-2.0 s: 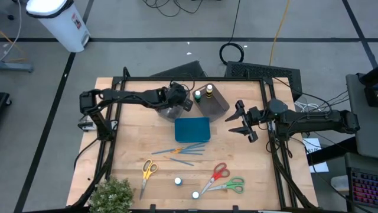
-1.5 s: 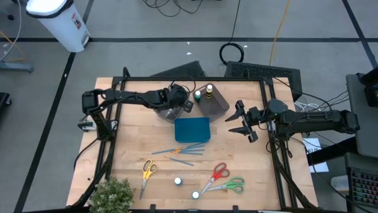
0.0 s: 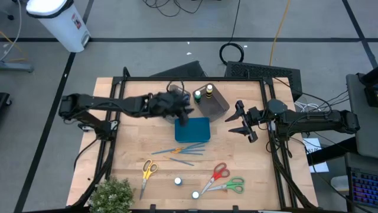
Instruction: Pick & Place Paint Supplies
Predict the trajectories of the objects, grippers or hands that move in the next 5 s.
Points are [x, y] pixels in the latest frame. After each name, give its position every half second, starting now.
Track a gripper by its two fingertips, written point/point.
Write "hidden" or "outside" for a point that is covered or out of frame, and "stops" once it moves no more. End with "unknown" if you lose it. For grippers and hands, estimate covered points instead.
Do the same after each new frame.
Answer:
yellow scissors: [147, 175] [147, 175] [147, 175] [147, 175] [148, 174] [146, 171] [147, 166] [157, 151] [167, 124] [172, 99] [172, 96]
robot's left gripper: [190, 104]/[194, 109] [180, 144]/[181, 151] [154, 152]/[157, 158] [142, 162]/[146, 167] [141, 159]/[145, 163] [144, 157]/[145, 159] [148, 154]/[148, 155] [159, 141]/[159, 142] [169, 113]/[169, 113] [171, 86]/[171, 87] [171, 85]/[171, 86]

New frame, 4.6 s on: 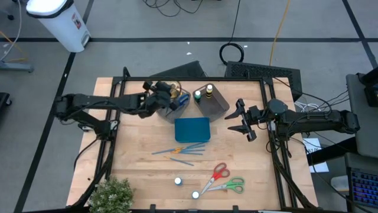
robot's left gripper: [170, 85]/[171, 86] [171, 86]/[171, 87] [169, 86]/[170, 86] [171, 89]/[172, 90] [171, 89]/[173, 92] [171, 89]/[174, 92] [181, 93]/[184, 97] [193, 110]/[196, 115] [197, 138]/[197, 143] [193, 158]/[193, 163] [189, 177]/[187, 183]

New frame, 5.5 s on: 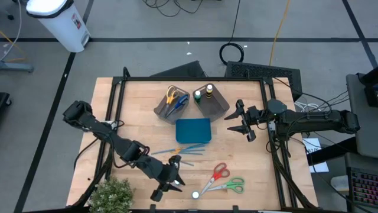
blue paint bottle with white cap: [178, 182] hidden hidden hidden hidden hidden [182, 176] [193, 152] [199, 134] [201, 128] [204, 125]
robot's left gripper: [185, 186]/[182, 192] [182, 176]/[180, 182] [191, 175]/[190, 183] [184, 172]/[180, 185] [182, 178]/[179, 189] [182, 177]/[179, 187] [182, 176]/[181, 182] [194, 146]/[195, 153] [202, 127]/[204, 133] stops
robot's right gripper: [227, 128]/[225, 120] [227, 128]/[225, 120] [227, 128]/[225, 120] [227, 128]/[225, 120] [227, 128]/[225, 120] [227, 128]/[225, 120] [227, 128]/[225, 120] [227, 128]/[224, 120] [211, 134]/[210, 123] [202, 140]/[200, 128] [201, 135]/[200, 130]

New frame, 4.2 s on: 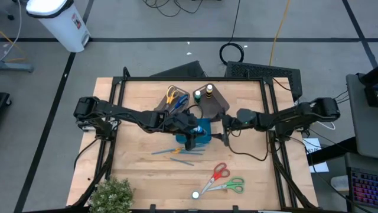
blue paint bottle with white cap: [200, 130] [202, 127] [205, 123] [209, 120] [219, 117] [215, 119] [211, 120] [210, 122] [206, 121] [204, 126] [203, 130]
robot's left gripper: [203, 128]/[204, 133] [202, 128]/[203, 134] [203, 126]/[204, 132] [204, 118]/[206, 126] [205, 115]/[207, 122] [210, 119]/[211, 128] [212, 118]/[214, 129] [212, 122]/[213, 126] [205, 123]/[206, 127] [203, 127]/[204, 131] [201, 131]/[201, 135]
robot's right gripper: [207, 135]/[206, 123] [201, 140]/[200, 129] [201, 132]/[200, 129] [209, 122]/[209, 119] [216, 121]/[216, 118] [209, 126]/[209, 122] [208, 127]/[208, 123] [208, 128]/[208, 123] [218, 121]/[219, 113] [211, 130]/[212, 119] [202, 134]/[202, 125]

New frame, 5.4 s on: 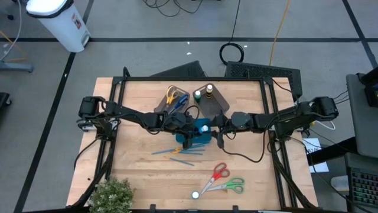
blue paint bottle with white cap: [203, 130] [211, 119] [218, 109] [224, 103] [222, 106] stops
robot's left gripper: [200, 131]/[201, 135] [201, 129]/[202, 133] [203, 120]/[205, 130] stops
robot's right gripper: [202, 132]/[202, 127] [203, 130]/[203, 126] [211, 119]/[211, 115] [223, 103]/[225, 100] [221, 106]/[223, 103] [219, 107]/[222, 104] [218, 107]/[221, 102] [218, 105]/[222, 98] [219, 113]/[222, 104] [221, 143]/[219, 133] [239, 173]/[235, 164]

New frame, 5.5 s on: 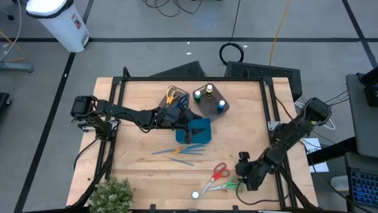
green scissors: [230, 186] [231, 183] [233, 177] [232, 168] [224, 153] [214, 135] [208, 125] [207, 117] [195, 98] [184, 94] [177, 96]
robot's left gripper: [203, 118]/[205, 129] [202, 119]/[204, 130] [202, 119]/[204, 130] [202, 120]/[204, 130] [202, 124]/[205, 133] [201, 128]/[204, 138] [200, 127]/[202, 134] [200, 127]/[200, 128] [187, 104]/[188, 104] [178, 102]/[178, 102] [172, 106]/[173, 106]
robot's right gripper: [238, 180]/[236, 171] [241, 163]/[241, 159] [241, 161]/[241, 160] [239, 159]/[239, 159] [229, 135]/[229, 135] [219, 118]/[219, 118] [215, 117]/[215, 117] [215, 116]/[216, 115] [216, 128]/[221, 119] [217, 131]/[221, 123] [217, 131]/[221, 123]

